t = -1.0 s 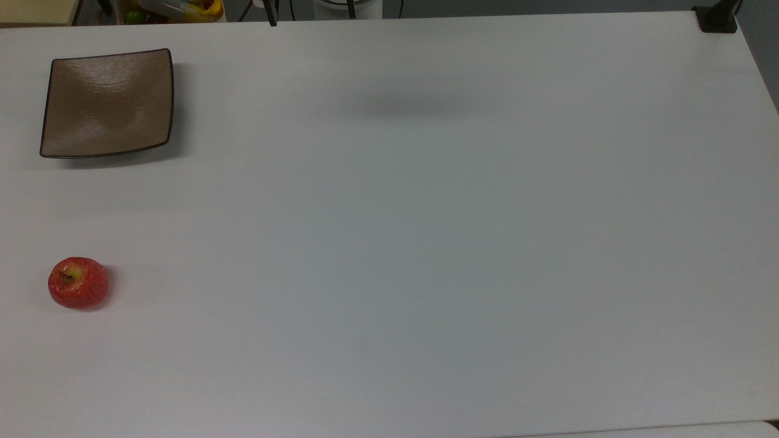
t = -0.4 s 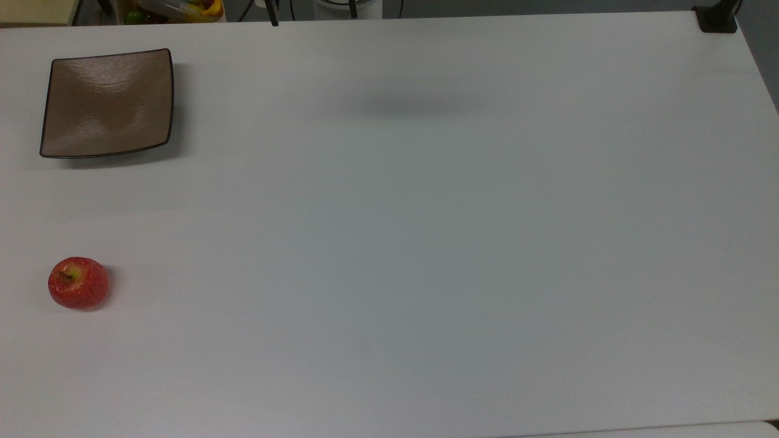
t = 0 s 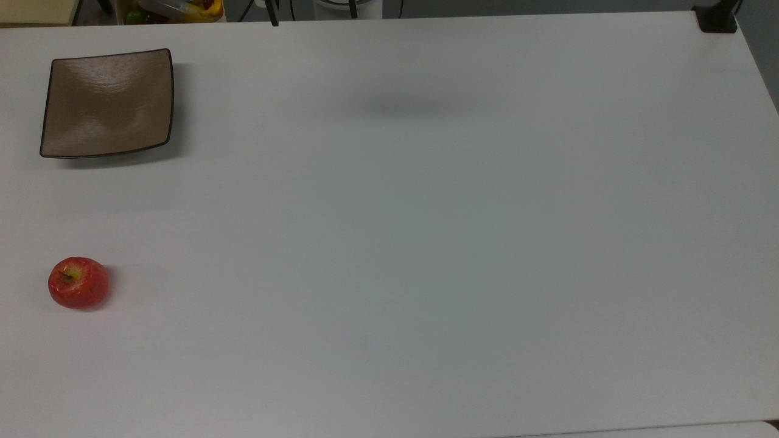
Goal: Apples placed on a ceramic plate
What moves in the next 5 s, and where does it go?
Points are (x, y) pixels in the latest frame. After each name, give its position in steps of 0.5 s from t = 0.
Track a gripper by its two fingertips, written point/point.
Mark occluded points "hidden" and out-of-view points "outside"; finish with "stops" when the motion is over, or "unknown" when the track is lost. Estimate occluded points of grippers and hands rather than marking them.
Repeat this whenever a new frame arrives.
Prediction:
red apple: (79, 282) (79, 282) (79, 282) (79, 282) (79, 282) (79, 282) (79, 282) (79, 282) (79, 285) (72, 283) (62, 233)
gripper: (278, 22)/(350, 15) (281, 18)/(351, 10) (254, 61)/(324, 56) (137, 143)/(213, 151) (54, 197)/(127, 213) (30, 241)/(95, 261) (40, 269)/(100, 288) (42, 274)/(100, 293) (50, 282)/(92, 293) (43, 280)/(87, 292) (24, 228)/(73, 243)

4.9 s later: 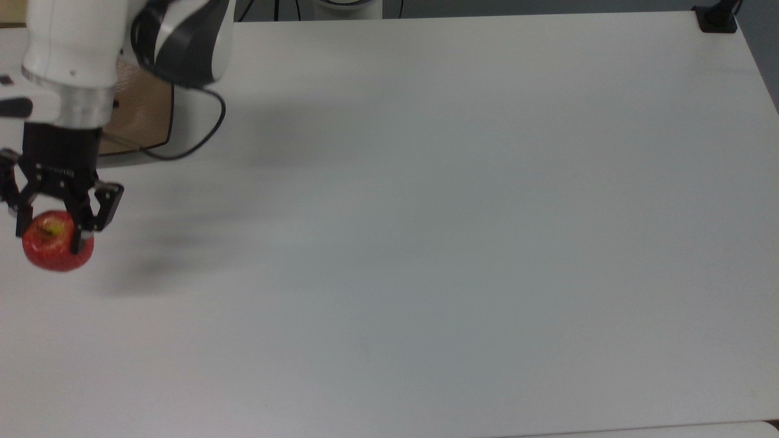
red apple: (58, 241) (93, 161) (126, 88) (121, 68) (112, 94) (115, 110) (114, 98) (103, 94) (90, 94) stops
gripper: (24, 236)/(73, 251) (57, 160)/(105, 174) (99, 82)/(147, 84) (91, 67)/(133, 59) (87, 100)/(127, 95) (94, 116)/(132, 112) (84, 113)/(141, 106) (82, 111)/(139, 104) (78, 84)/(139, 76) outside outside

